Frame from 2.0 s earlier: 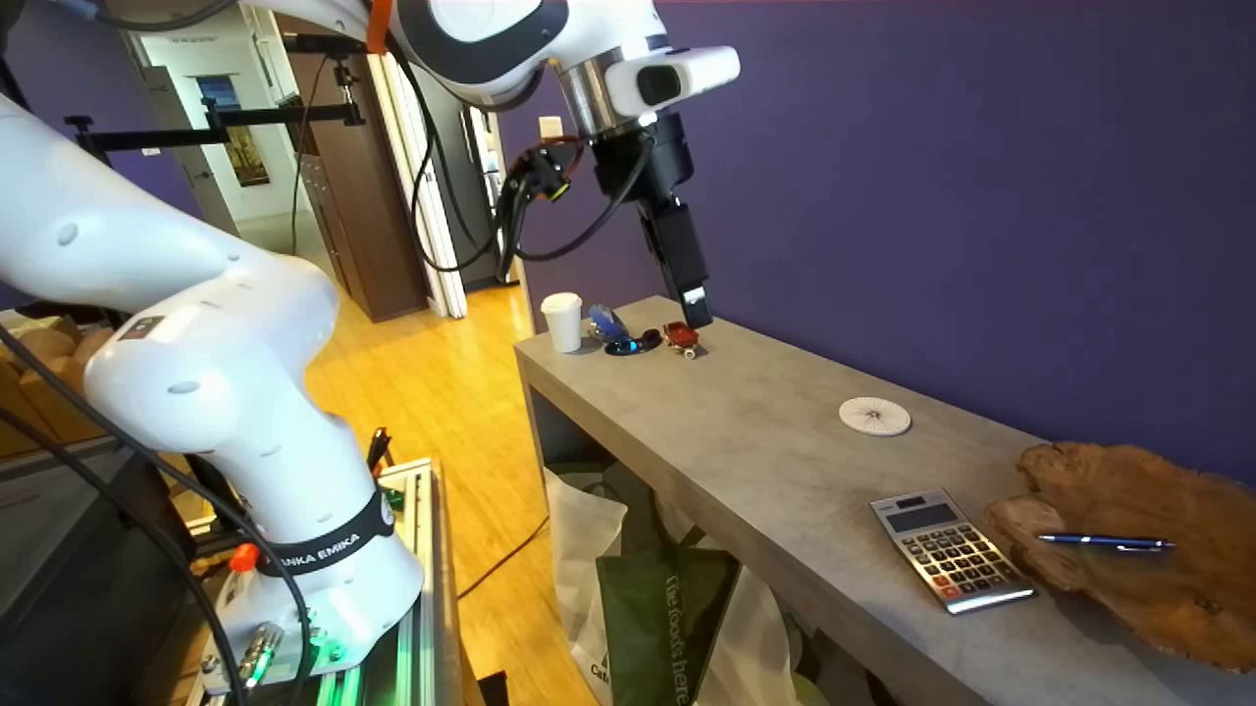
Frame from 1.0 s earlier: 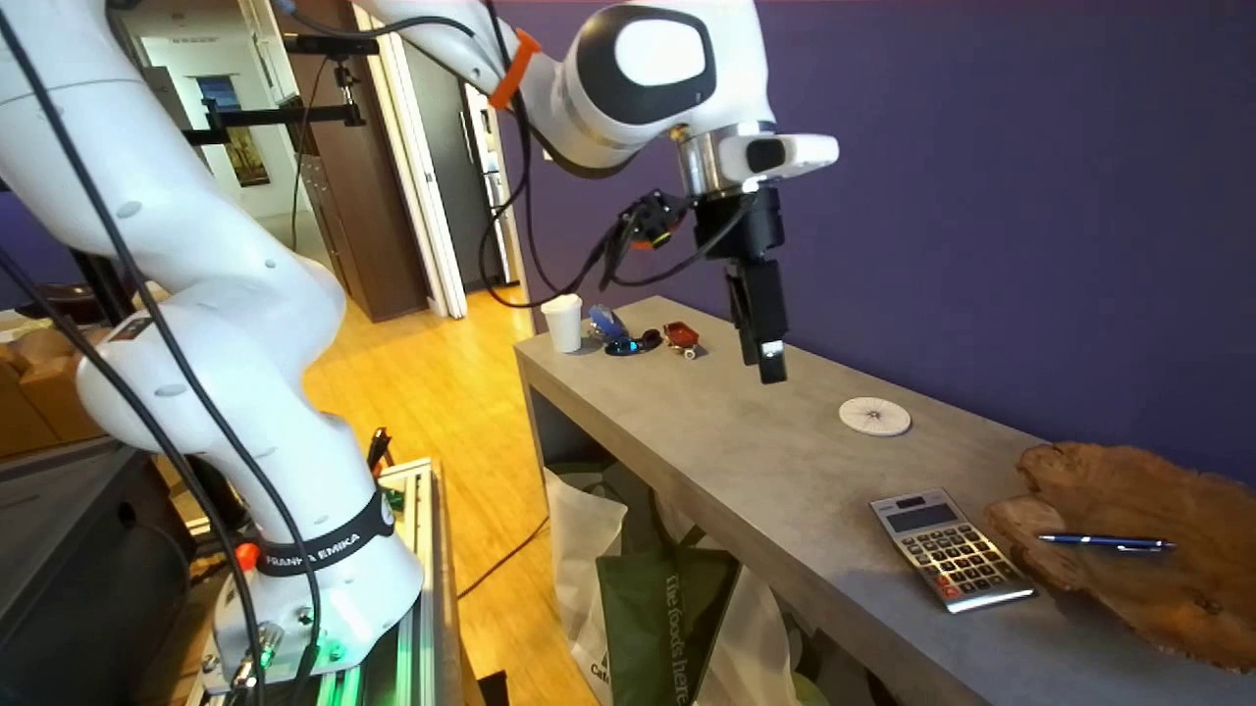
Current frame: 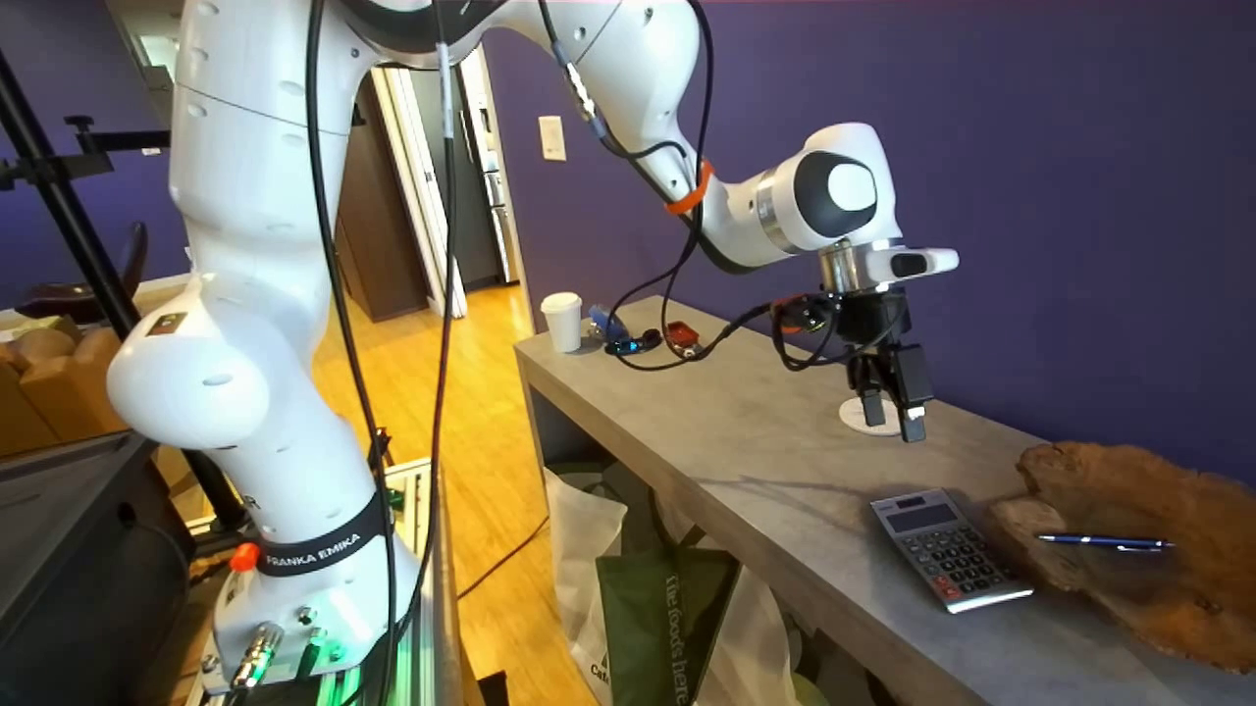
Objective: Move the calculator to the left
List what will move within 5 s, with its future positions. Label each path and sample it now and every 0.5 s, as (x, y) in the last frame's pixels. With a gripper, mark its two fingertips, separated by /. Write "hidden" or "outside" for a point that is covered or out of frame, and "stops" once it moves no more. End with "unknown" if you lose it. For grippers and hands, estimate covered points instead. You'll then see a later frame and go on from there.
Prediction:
silver calculator: (950, 549) (950, 549) (950, 549) (950, 549) (950, 549) (950, 549) (950, 549) (950, 549) (952, 550) (956, 545) (946, 518)
gripper: (916, 438)/(881, 425) (922, 445)/(886, 432) (918, 478)/(883, 466) (934, 500)/(902, 489) (940, 514)/(915, 506) (940, 511)/(917, 505) (926, 513)/(903, 511) (924, 512)/(907, 514) (929, 510)/(919, 512) (946, 501)/(939, 503) (942, 474)/(937, 476)

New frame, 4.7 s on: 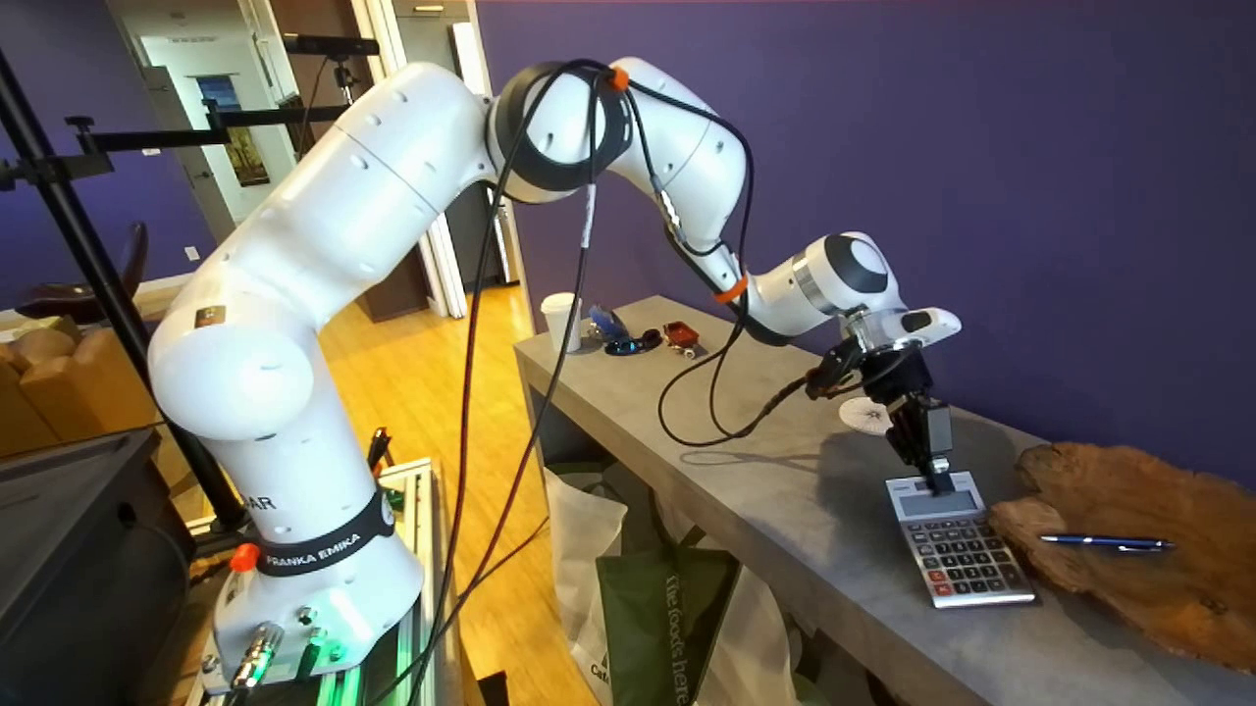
silver calculator: (958, 539) (934, 499) (867, 459) (822, 423) (776, 388) (727, 365) (700, 356) (682, 352) (693, 363) (709, 375) (720, 383)
gripper: (949, 491)/(944, 493) (930, 454)/(926, 457) (871, 421)/(867, 424) (791, 354)/(789, 358) (787, 350)/(785, 354) (749, 340)/(748, 345) (706, 329)/(707, 334) (703, 332)/(704, 337) (714, 340)/(715, 344) (725, 348)/(727, 351) (736, 357)/(738, 359)

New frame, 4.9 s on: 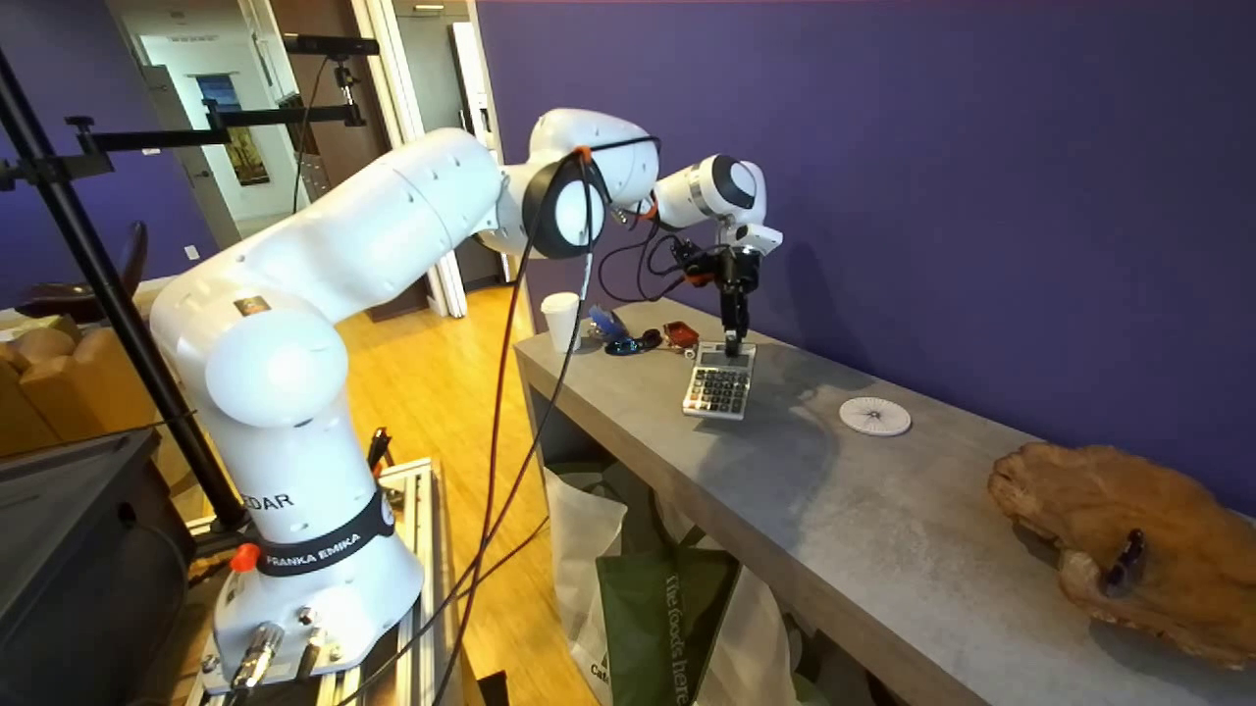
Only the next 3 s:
gripper: (734, 354)/(735, 356) (738, 362)/(739, 363) (734, 355)/(740, 361) (748, 335)/(752, 342) (749, 259)/(739, 265) (713, 249)/(691, 250) (661, 265)/(633, 264)

